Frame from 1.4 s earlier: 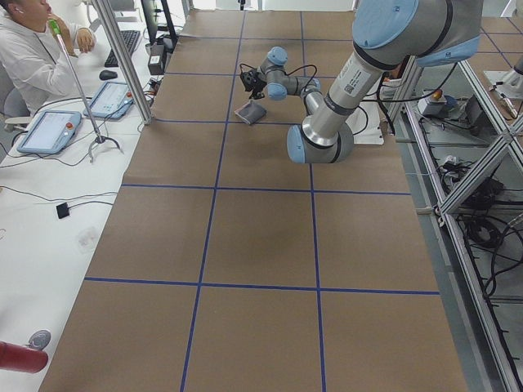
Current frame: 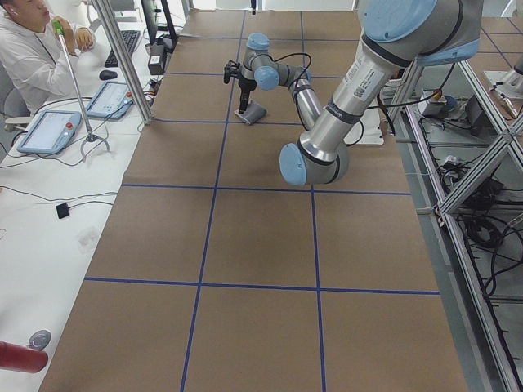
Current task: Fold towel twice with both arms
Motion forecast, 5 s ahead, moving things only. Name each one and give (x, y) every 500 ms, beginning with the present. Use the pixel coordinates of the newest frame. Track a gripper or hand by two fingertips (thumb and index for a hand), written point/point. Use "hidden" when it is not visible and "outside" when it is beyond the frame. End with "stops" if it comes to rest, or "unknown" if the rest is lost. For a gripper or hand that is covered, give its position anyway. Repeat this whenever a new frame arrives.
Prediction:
reacher stick with green handle: (78, 92) (79, 92) (80, 91) (75, 89) (71, 86) (63, 85) (71, 84) (81, 83) (85, 84) stops
hand on the left: (56, 24)/(54, 19) (58, 24)/(56, 19) (60, 24)/(59, 19) (61, 24)/(61, 19) (61, 24)/(62, 19) (62, 24)/(64, 20) (63, 25)/(65, 21) (63, 27)/(67, 22) stops
hand on the right: (78, 42)/(83, 49) (76, 36)/(77, 37) (74, 31)/(71, 27) (75, 32)/(71, 28) (75, 33)/(72, 31) (77, 36)/(78, 41) (77, 37)/(80, 43) stops
robot's left gripper: (240, 114)/(242, 100) (232, 140)/(240, 126) (223, 186)/(232, 168) (233, 227)/(240, 204) (243, 260)/(251, 233) (256, 281)/(261, 251) stops

